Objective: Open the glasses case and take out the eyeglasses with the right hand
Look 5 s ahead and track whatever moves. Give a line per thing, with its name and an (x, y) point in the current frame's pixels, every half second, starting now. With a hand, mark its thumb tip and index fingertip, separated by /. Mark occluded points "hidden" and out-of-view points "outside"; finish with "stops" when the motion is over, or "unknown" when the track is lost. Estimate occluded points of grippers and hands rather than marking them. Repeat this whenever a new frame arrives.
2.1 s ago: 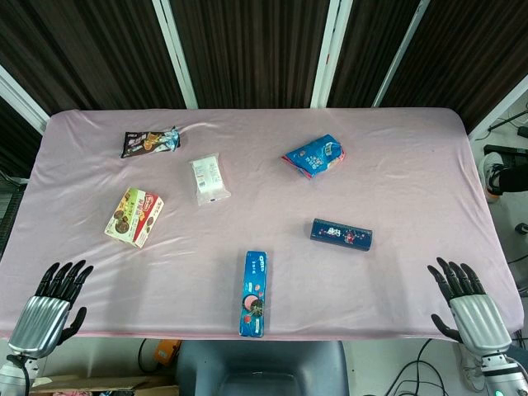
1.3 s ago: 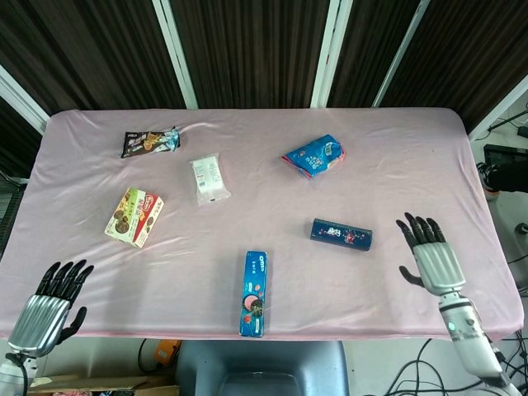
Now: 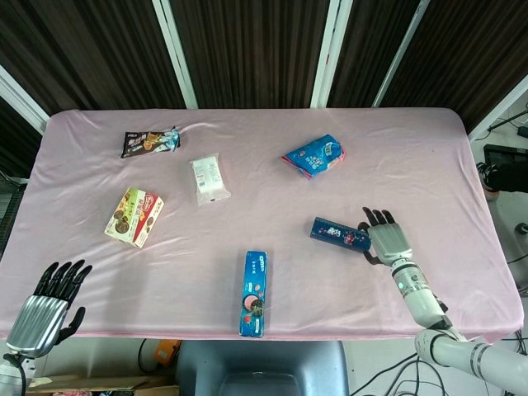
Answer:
blue glasses case: (341, 235) (342, 235) (344, 234) (347, 240) (347, 238) (347, 237) (347, 237) (347, 238) (330, 250) (334, 274) (355, 285)
thin-framed eyeglasses: hidden hidden hidden (344, 249) (344, 249) (344, 249) (344, 249) (343, 250) (338, 260) (346, 273) (360, 274)
right robot hand: (365, 252)/(359, 228) (365, 251)/(360, 227) (369, 249)/(364, 226) (373, 238)/(368, 225) (381, 224)/(377, 206) (372, 235)/(365, 193) (349, 260)/(337, 224) (333, 271)/(321, 239) (336, 296)/(321, 271) (368, 314)/(351, 292) (396, 301)/(383, 280)

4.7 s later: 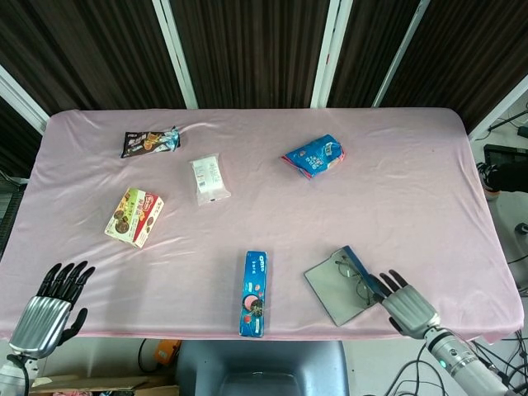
blue glasses case: (343, 285) (365, 284) (368, 282) (370, 280) (370, 280) (370, 281) (369, 280) (364, 270) (359, 260) (370, 245) (385, 235)
thin-framed eyeglasses: (355, 280) (365, 269) (365, 267) (364, 266) (364, 266) (364, 266) (363, 265) (360, 257) (359, 261) (360, 275) (361, 280)
right robot hand: (390, 319)/(374, 297) (401, 285)/(390, 265) (385, 271)/(376, 252) (371, 259)/(364, 244) (367, 261)/(361, 249) (365, 261)/(360, 250) (364, 260)/(359, 248) (362, 252)/(356, 238) (358, 245)/(352, 229) (370, 232)/(365, 214) (385, 226)/(383, 206)

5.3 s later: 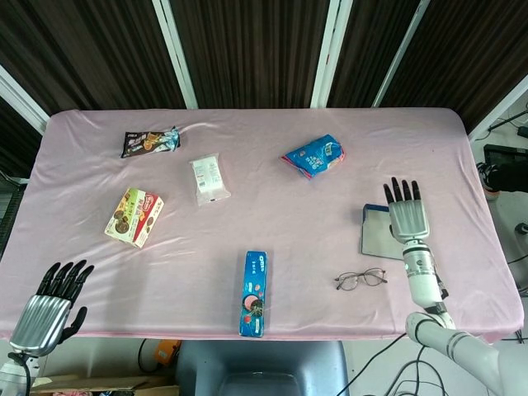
thin-framed eyeglasses: (361, 280) (361, 280) (361, 280) (361, 280) (361, 282) (364, 286) (362, 285) (353, 278) (326, 256) (293, 243) (283, 240)
right robot hand: (391, 227)/(390, 207) (361, 259)/(351, 230) (367, 292)/(355, 269) (367, 288)/(359, 269) (365, 284)/(359, 272) (363, 283)/(359, 273) (361, 282)/(357, 272) (353, 276)/(349, 265) (326, 256)/(323, 245) (292, 244)/(288, 229) (290, 241)/(282, 214)

